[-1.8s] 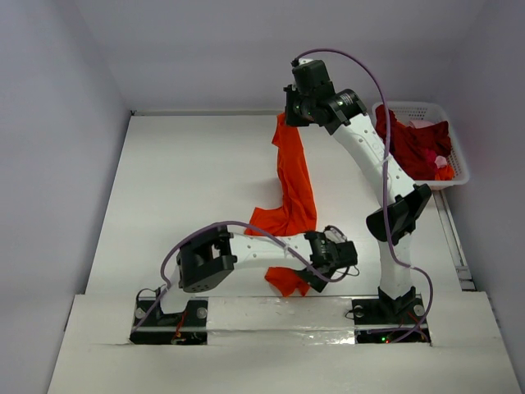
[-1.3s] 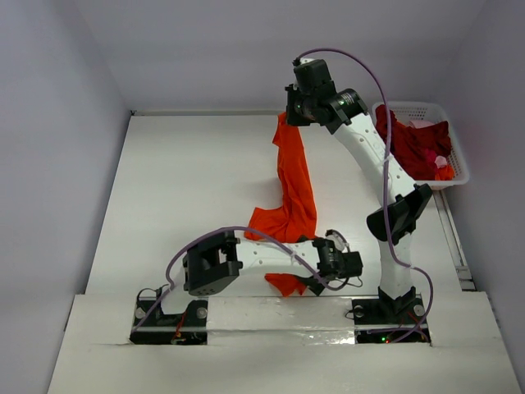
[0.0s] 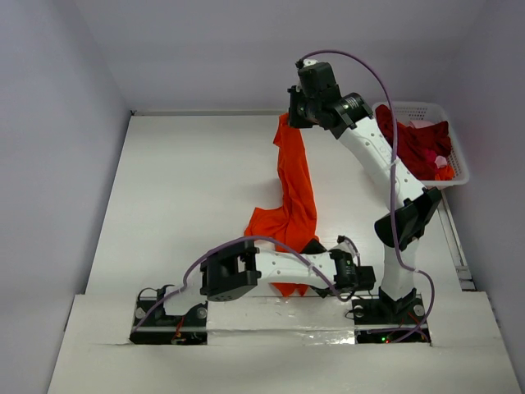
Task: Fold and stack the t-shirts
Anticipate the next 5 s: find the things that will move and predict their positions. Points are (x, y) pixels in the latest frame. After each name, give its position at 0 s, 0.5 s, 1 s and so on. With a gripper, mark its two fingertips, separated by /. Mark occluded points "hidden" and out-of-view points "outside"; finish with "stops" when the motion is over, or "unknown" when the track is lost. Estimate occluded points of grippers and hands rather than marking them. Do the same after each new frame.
robot's left gripper: (291, 263)/(310, 281) (292, 261)/(311, 279) (287, 267)/(301, 280) (287, 268)/(300, 280) (288, 270)/(300, 281) (284, 270)/(295, 279) (288, 269)/(297, 278) (291, 270)/(297, 275) (293, 272)/(295, 274) (289, 270)/(290, 272) (275, 235)/(278, 235)

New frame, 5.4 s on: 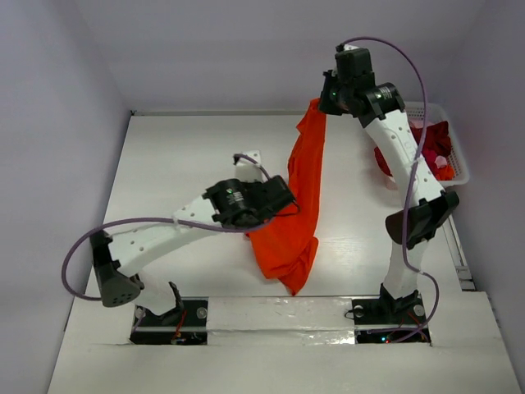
orange t-shirt: (293, 211) (284, 193) (275, 176) (279, 183) (286, 196) (291, 210) (287, 197) (275, 171) (273, 163) (283, 193) (291, 273)
robot's left gripper: (248, 206)/(251, 205) (212, 174)/(214, 173) (184, 157)/(187, 156) (161, 148)/(164, 146) (142, 157)/(144, 155) (148, 165)/(151, 163) (171, 140)/(174, 138) (165, 105)/(167, 103) (154, 111)/(156, 109) (130, 160)/(132, 158) (95, 208)/(97, 208)
robot's right gripper: (321, 104)/(321, 104) (353, 90)/(353, 90) (382, 89)/(382, 89) (391, 86)/(391, 86) (422, 111)/(422, 111) (426, 148)/(426, 148) (394, 110)/(394, 110) (347, 76)/(347, 76) (362, 93)/(362, 93) (423, 158)/(423, 158) (471, 249)/(471, 249)

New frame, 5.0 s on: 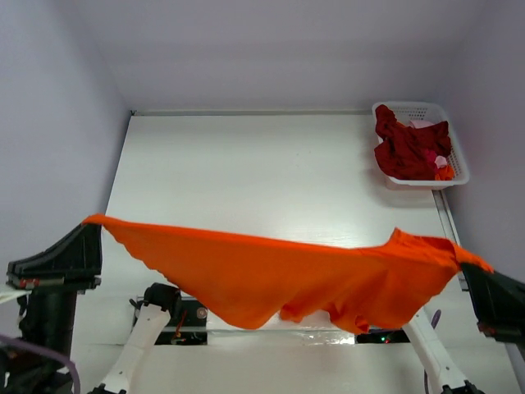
orange t-shirt: (291, 273) (287, 286) (284, 257) (278, 237) (271, 219) (267, 210) (264, 205) (261, 200) stops
robot's left gripper: (95, 209)/(97, 209) (131, 216)/(133, 215) (154, 193)/(156, 192) (160, 171)/(162, 169) (165, 152)/(167, 150) (169, 152)/(171, 151) (172, 142)/(174, 141) (172, 140)/(174, 139) (176, 133)/(178, 132) (179, 146)/(180, 145) (179, 147)/(181, 146)
robot's right gripper: (471, 249)/(471, 249) (447, 254)/(447, 254) (404, 197)/(404, 197) (379, 163)/(379, 163) (358, 146)/(358, 146) (345, 126)/(345, 126) (329, 120)/(329, 120) (321, 112)/(321, 112) (313, 117)/(313, 117) (308, 119)/(308, 119) (311, 136)/(311, 136)

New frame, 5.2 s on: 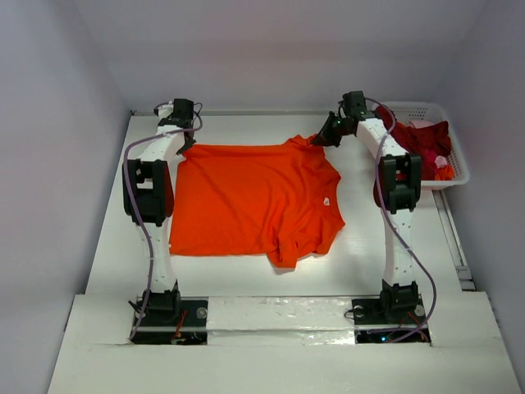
robot's left gripper: (179, 152)/(181, 151) (177, 153)/(179, 152) (174, 156)/(176, 155) (173, 159)/(175, 158) (172, 159)/(174, 158) (170, 156)/(171, 155) (170, 163)/(172, 162) (169, 161)/(170, 160) (170, 168)/(172, 167) (171, 174)/(172, 173) (171, 174)/(173, 173)
robot's right gripper: (310, 143)/(310, 143) (311, 142)/(311, 142) (315, 133)/(315, 133) (318, 142)/(318, 142) (320, 140)/(320, 140) (322, 142)/(322, 142) (323, 152)/(323, 152) (325, 155)/(325, 155) (326, 166)/(326, 166) (326, 172)/(326, 172) (327, 176)/(327, 176)

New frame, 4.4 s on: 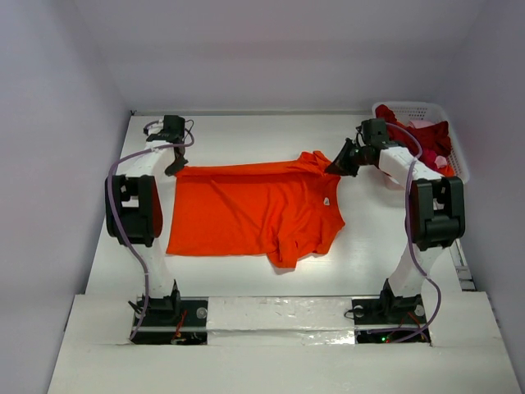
robot's left gripper: (171, 174)/(172, 173) (170, 173)/(172, 172) (173, 182)/(175, 181) (177, 193)/(179, 192) (177, 196)/(179, 195) (177, 196)/(179, 195) (175, 197)/(177, 196) (172, 200)/(175, 199) (162, 200)/(172, 194) (150, 193)/(173, 178) (161, 176)/(180, 162)
robot's right gripper: (326, 171)/(326, 171) (327, 174)/(327, 174) (327, 180)/(327, 180) (327, 191)/(327, 191) (328, 196)/(328, 196) (330, 194)/(330, 194) (330, 195)/(330, 195) (331, 197)/(331, 197) (331, 197)/(331, 197) (333, 188)/(343, 200) (331, 166)/(341, 174)

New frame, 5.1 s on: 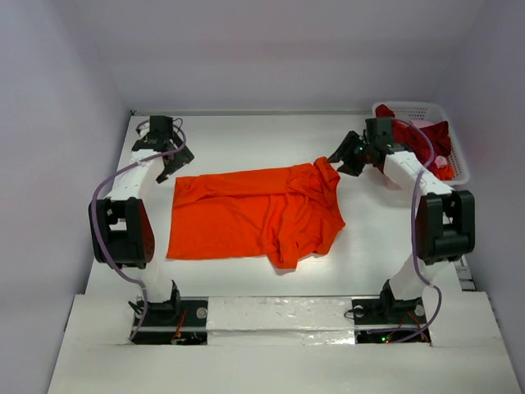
robot's left gripper: (168, 177)/(187, 163) (176, 183)/(195, 170) (178, 189)/(197, 177) (176, 188)/(195, 176) (177, 188)/(195, 176) (177, 186)/(195, 175) (175, 184)/(194, 173) (175, 182)/(193, 171) (174, 177)/(193, 165) (174, 176)/(192, 164) (171, 173)/(190, 161)
robot's right gripper: (326, 161)/(336, 169) (303, 169)/(311, 174) (302, 173)/(310, 178) (301, 173)/(309, 178) (302, 171)/(308, 175) (305, 175)/(306, 176) (308, 183)/(308, 183) (313, 183)/(313, 183) (314, 193)/(314, 193) (312, 193)/(316, 196) (319, 146)/(328, 150)

